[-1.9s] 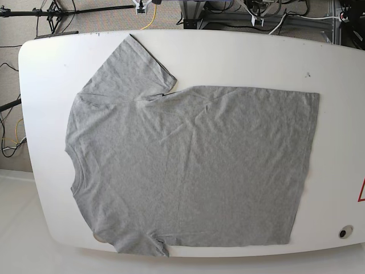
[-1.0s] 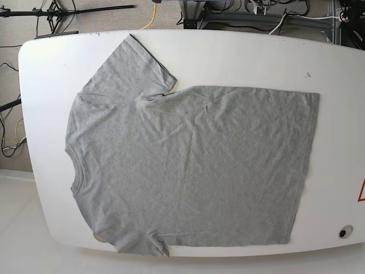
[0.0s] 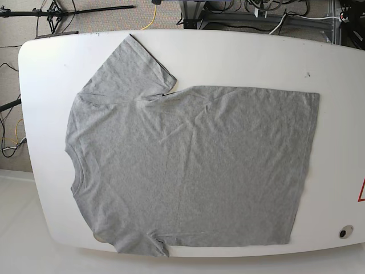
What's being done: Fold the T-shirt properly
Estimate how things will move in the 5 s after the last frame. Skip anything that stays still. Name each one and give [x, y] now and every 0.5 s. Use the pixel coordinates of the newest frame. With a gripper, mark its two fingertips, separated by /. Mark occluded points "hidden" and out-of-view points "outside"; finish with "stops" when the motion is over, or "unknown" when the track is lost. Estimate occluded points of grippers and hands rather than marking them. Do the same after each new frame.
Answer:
robot's left gripper: [253, 4]/[253, 4] outside outside outside outside [281, 6]/[280, 6] [284, 22]/[284, 22] [300, 38]/[300, 38] [302, 50]/[301, 50] [303, 80]/[302, 80] [311, 90]/[310, 90]
robot's right gripper: outside outside outside outside outside outside [101, 12]/[101, 12] [103, 21]/[103, 21] [97, 42]/[97, 42] [94, 71]/[94, 71] [99, 87]/[99, 87]

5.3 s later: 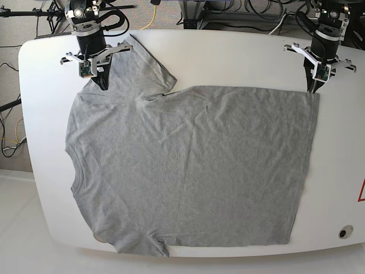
robot's left gripper: [313, 93]/[311, 92] [316, 101]/[307, 99] [320, 103]/[309, 100] [325, 102]/[308, 99] [334, 100]/[316, 98] [332, 92]/[316, 90] [331, 86]/[316, 85] [324, 88]/[308, 85] [330, 88]/[313, 86] [333, 89]/[317, 88] [333, 92]/[317, 92]
robot's right gripper: [105, 89]/[105, 89] [113, 90]/[107, 91] [119, 92]/[107, 93] [106, 94]/[94, 94] [122, 98]/[110, 98] [111, 95]/[99, 94] [92, 78]/[82, 73] [94, 71]/[83, 66] [96, 71]/[85, 67] [100, 79]/[90, 74] [105, 80]/[95, 75]

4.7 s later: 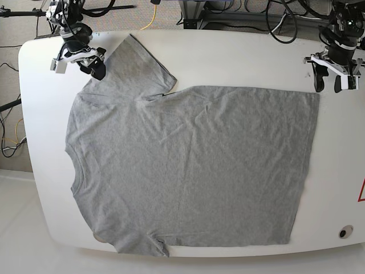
robot's left gripper: [336, 92]/[320, 91] [332, 93]/[316, 92] [333, 92]/[317, 92] [333, 94]/[317, 93] [335, 95]/[320, 95] [336, 89]/[320, 91] [338, 88]/[324, 91] [336, 92]/[323, 95] [334, 95]/[321, 99] [323, 103]/[311, 107] [311, 108]/[299, 110]
robot's right gripper: [101, 79]/[91, 73] [105, 79]/[96, 74] [106, 79]/[96, 74] [113, 75]/[109, 74] [112, 73]/[112, 73] stops

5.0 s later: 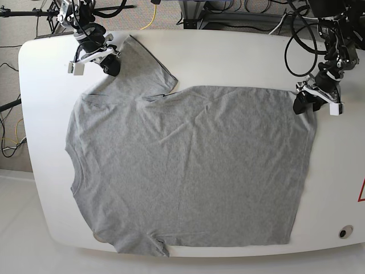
grey T-shirt: [182, 162] [182, 162] [182, 162] [182, 161] [182, 157] [181, 150] [180, 142] [179, 136] [180, 139] [181, 142] [182, 150]
robot's left gripper: [311, 108]/[299, 110] [310, 107]/[298, 109] [304, 106]/[303, 106] [303, 104]/[302, 104] [302, 97]/[301, 97] [301, 90]/[300, 90] [301, 85]/[300, 85] [305, 73]/[303, 73] [309, 84]/[308, 84] [311, 105]/[310, 104] [313, 116]/[312, 116]
robot's right gripper: [115, 74]/[115, 74] [115, 74]/[115, 74] [115, 75]/[115, 74] [115, 75]/[115, 75] [110, 72]/[110, 72] [105, 66]/[105, 66] [105, 59]/[104, 59] [94, 53]/[94, 52] [94, 70]/[93, 70] [89, 83]/[89, 83] [86, 99]/[86, 99]

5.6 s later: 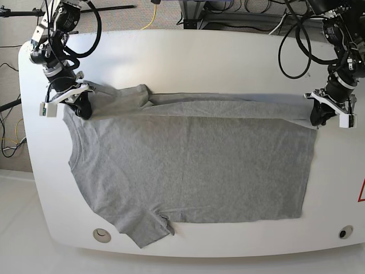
grey T-shirt: [182, 159] [182, 164] [182, 166] stops
robot's left gripper: [317, 126]/[316, 126] [316, 135]/[315, 135] [317, 140]/[316, 140] [317, 140]/[316, 141] [314, 142]/[313, 143] [317, 147]/[313, 148] [322, 146]/[313, 147] [325, 146]/[312, 148] [329, 141]/[317, 142] [329, 133]/[319, 133] [331, 126]/[316, 124]
robot's right gripper: [87, 118]/[87, 118] [87, 136]/[86, 135] [87, 141]/[86, 141] [87, 143]/[86, 143] [87, 148]/[87, 148] [89, 156]/[87, 155] [88, 155]/[76, 152] [85, 158]/[68, 154] [89, 145]/[70, 142] [76, 131]/[58, 127] [79, 114]/[61, 111]

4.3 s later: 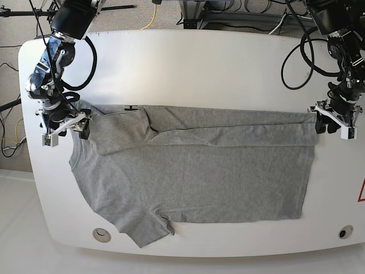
robot's left gripper: [329, 134]/[320, 134] [331, 130]/[318, 129] [329, 120]/[314, 118] [326, 118]/[316, 118] [327, 118]/[315, 117] [328, 116]/[315, 115] [327, 118]/[315, 118] [324, 115]/[313, 116] [322, 113]/[311, 114] [321, 113]/[311, 115] [319, 115]/[310, 116]
robot's right gripper: [85, 138]/[66, 134] [78, 119]/[60, 115] [79, 109]/[61, 106] [79, 104]/[61, 101] [76, 112]/[57, 109] [71, 112]/[70, 112] stops

